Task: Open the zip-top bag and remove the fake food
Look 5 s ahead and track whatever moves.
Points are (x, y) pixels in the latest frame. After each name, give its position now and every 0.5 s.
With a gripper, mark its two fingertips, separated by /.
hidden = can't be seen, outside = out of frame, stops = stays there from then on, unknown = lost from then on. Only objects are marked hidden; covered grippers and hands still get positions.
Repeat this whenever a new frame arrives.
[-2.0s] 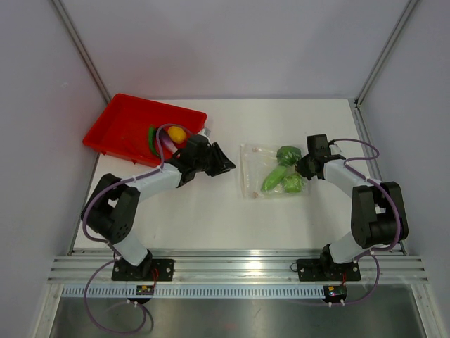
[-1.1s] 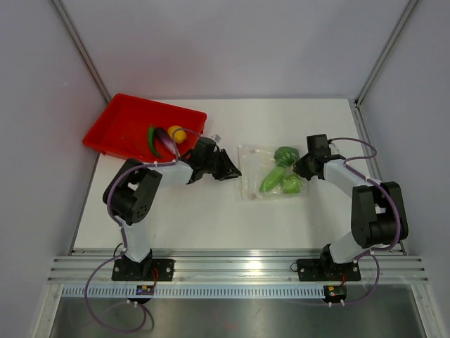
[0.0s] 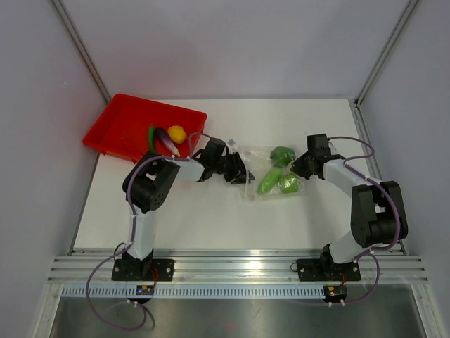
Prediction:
dark green toy bell pepper: (282, 156) (279, 158) (278, 157) (282, 158) (283, 158) (283, 158) (285, 158) (287, 159) (288, 158) (291, 158) (292, 158)
robot's left gripper: (251, 181)/(255, 178) (259, 175)/(261, 172) (260, 166)/(260, 163) (247, 171)/(249, 166) (245, 174)/(249, 166) (250, 169)/(252, 165) (253, 162)/(253, 162) (250, 164)/(250, 164) (242, 165)/(243, 161) (238, 167)/(238, 166) (234, 172)/(234, 172)
robot's right gripper: (293, 169)/(293, 169) (291, 169)/(291, 169) (291, 169)/(291, 169) (296, 171)/(296, 171) (296, 171)/(296, 171) (295, 171)/(295, 171) (298, 171)/(298, 171) (301, 173)/(301, 173) (302, 171)/(302, 171) stops

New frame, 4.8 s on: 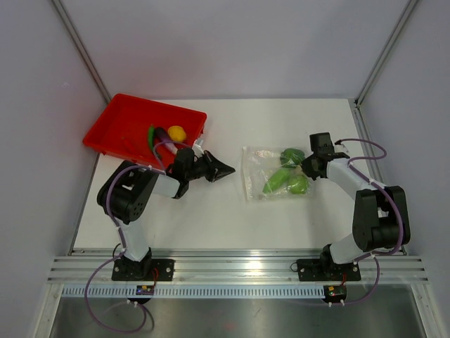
clear zip-top bag: (278, 173) (278, 173) (277, 173) (278, 172) (280, 173) (283, 174) (283, 176) (283, 177) (284, 177) (286, 176) (289, 176)
light green toy cucumber: (276, 181) (276, 181) (276, 180) (274, 181) (274, 183) (275, 183) (276, 184) (274, 183) (271, 182) (260, 178) (249, 173)
dark green toy bell pepper: (292, 158) (292, 158) (292, 158) (288, 158) (286, 159) (286, 160) (283, 160) (283, 160) (285, 160) (294, 161) (304, 163)
round light green toy cabbage: (297, 184) (297, 184) (297, 184) (295, 185) (295, 185) (296, 186) (297, 186) (297, 187) (297, 187) (303, 189) (309, 191)
small cream toy food: (301, 170) (301, 170) (300, 170) (299, 170) (298, 170) (298, 170) (297, 169) (296, 169) (297, 169) (305, 173) (313, 177)
robot's left gripper: (234, 169)/(234, 169) (241, 175)/(242, 174) (248, 181)/(251, 178) (256, 182)/(262, 178) (259, 187)/(267, 183) (262, 188)/(271, 186) (265, 188)/(277, 188) (265, 188)/(277, 190) (267, 188)/(276, 190) (254, 184)/(263, 184) (243, 178)/(253, 178)
robot's right gripper: (305, 170)/(305, 170) (304, 170)/(304, 170) (303, 171)/(303, 171) (302, 171)/(302, 171) (300, 172)/(300, 172) (299, 172)/(299, 172) (298, 172)/(298, 172) (297, 172)/(297, 172) (298, 172)/(298, 172) (313, 175)/(313, 175) (316, 178)/(316, 178)

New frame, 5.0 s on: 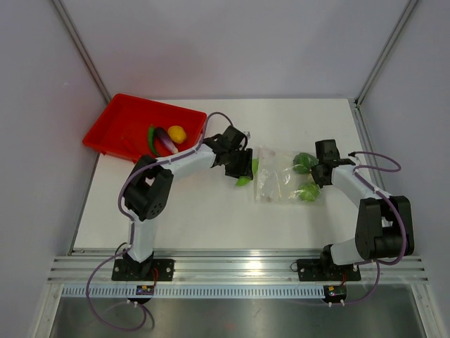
light green toy cucumber: (247, 173) (218, 154) (187, 134) (160, 129) (148, 133) (152, 141) (157, 148) stops
robot's left gripper: (242, 177)/(251, 178) (217, 159)/(227, 158) (179, 133)/(188, 127) (152, 132)/(159, 125) (146, 140)/(153, 133) (147, 145)/(158, 132) (147, 136)/(161, 120) (185, 130)/(197, 118) (221, 148)/(230, 141) (232, 165)/(238, 161) (242, 177)/(245, 175)

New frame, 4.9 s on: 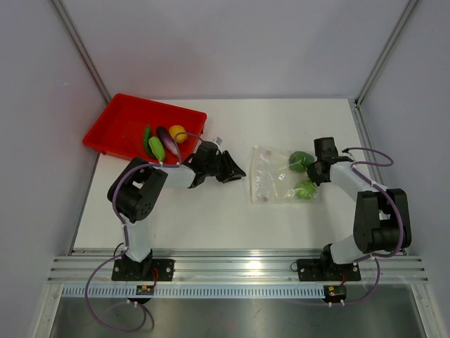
clear zip-top bag: (284, 175) (283, 175) (282, 175) (280, 174) (279, 174) (278, 173) (276, 174) (274, 174) (274, 174) (274, 172) (270, 170)
dark green toy bell pepper: (301, 161) (298, 160) (295, 159) (288, 161) (282, 160) (280, 159) (280, 158) (280, 157) (280, 157) (278, 158) (273, 157)
round light green toy cabbage: (305, 189) (304, 188) (301, 186) (292, 184) (288, 183) (291, 182) (293, 181) (294, 180) (293, 180) (291, 181) (286, 178)
small cream toy food: (310, 175) (308, 174) (306, 173) (299, 172) (293, 171) (292, 169) (291, 169) (290, 168) (290, 168) (289, 168) (285, 166)
robot's left gripper: (241, 177)/(245, 174) (247, 174)/(249, 173) (252, 178)/(254, 176) (254, 180)/(259, 177) (254, 180)/(261, 175) (249, 183)/(256, 178) (240, 180)/(247, 174) (238, 174)/(248, 167) (245, 178)/(253, 172) (254, 171)/(254, 171) (247, 164)/(247, 164)
robot's right gripper: (311, 176)/(311, 176) (308, 175)/(308, 175) (308, 172)/(308, 172) (298, 163)/(298, 163) (295, 162)/(298, 166) (296, 162)/(300, 166) (300, 166)/(300, 166) (299, 168)/(299, 168) (298, 168)/(298, 168) (298, 169)/(298, 169) (305, 165)/(305, 165)

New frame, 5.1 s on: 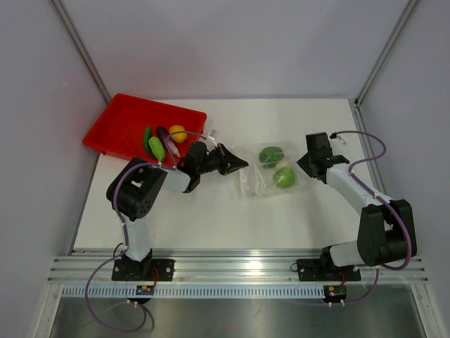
clear zip-top bag: (269, 170) (269, 170) (269, 170) (271, 169) (274, 168) (276, 169) (278, 170) stops
dark green toy bell pepper: (271, 156) (271, 156) (271, 156) (273, 157) (277, 158) (281, 158) stops
round light green toy cabbage: (284, 177) (284, 177) (284, 177) (285, 175) (286, 173) (289, 173) (292, 175) (292, 176) (294, 179) stops
small cream toy food: (283, 165) (283, 165) (283, 165) (285, 164) (289, 163) (292, 163) (294, 164) (294, 165) stops
robot's left gripper: (247, 163)/(247, 163) (248, 163)/(248, 163) (248, 163)/(248, 163) (247, 162)/(247, 162) (243, 163)/(245, 159) (239, 169)/(241, 167) (241, 173)/(241, 173) (252, 178)/(253, 177) (258, 182)/(261, 178) (259, 183)/(263, 179) (260, 185)/(263, 181)
robot's right gripper: (302, 163)/(306, 167) (291, 156)/(304, 166) (291, 165)/(291, 165) (295, 159)/(295, 159) (297, 158)/(297, 158) (299, 160)/(299, 160) (301, 161)/(301, 161) (300, 161)/(300, 161) (298, 167)/(298, 167) (300, 166)/(304, 170) (304, 162)/(314, 170)

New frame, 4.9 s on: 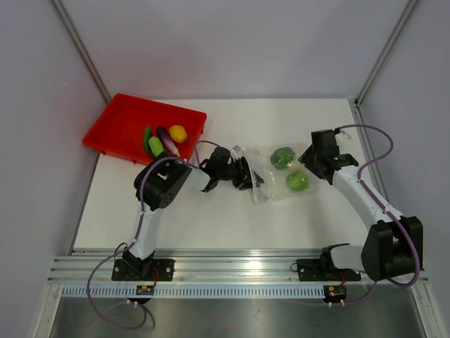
clear zip-top bag: (281, 173) (276, 174) (271, 173) (271, 174) (271, 174) (271, 175) (270, 174) (266, 168) stops
dark green toy bell pepper: (283, 158) (279, 161) (273, 160) (274, 162) (273, 163) (271, 165) (271, 164) (266, 157) (264, 157) stops
round light green toy cabbage: (297, 181) (287, 187) (279, 185) (279, 186) (279, 187) (278, 189) (278, 188) (272, 181) (270, 181) stops
small cream toy food: (295, 168) (290, 171) (283, 170) (284, 171) (285, 170) (285, 167) (285, 168) (281, 160) (279, 159) stops
robot's left gripper: (260, 185)/(263, 181) (262, 187)/(266, 183) (264, 185)/(270, 179) (269, 189)/(276, 183) (270, 192)/(280, 185) (271, 194)/(282, 186) (270, 192)/(281, 185) (262, 184)/(272, 176) stops
robot's right gripper: (304, 160)/(314, 168) (291, 176)/(297, 182) (285, 177)/(286, 178) (283, 177)/(283, 177) (282, 176)/(282, 176) (276, 176)/(276, 176) (285, 168)/(295, 178) (288, 172)/(299, 181) (280, 179)/(285, 183) stops

